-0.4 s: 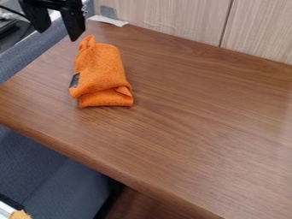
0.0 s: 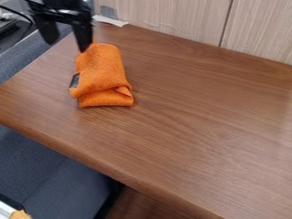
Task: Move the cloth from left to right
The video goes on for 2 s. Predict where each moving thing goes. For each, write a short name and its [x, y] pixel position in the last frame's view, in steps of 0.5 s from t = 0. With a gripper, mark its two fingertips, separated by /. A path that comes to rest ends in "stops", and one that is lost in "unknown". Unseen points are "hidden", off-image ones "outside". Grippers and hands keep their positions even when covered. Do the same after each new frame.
folded orange cloth: [101, 75] [101, 76] [102, 77] [111, 84] [136, 101]
black robot gripper: [52, 44]/[83, 52] [74, 59]/[103, 67] [79, 72]/[106, 81] [90, 81]/[117, 91] [117, 96]/[145, 109]

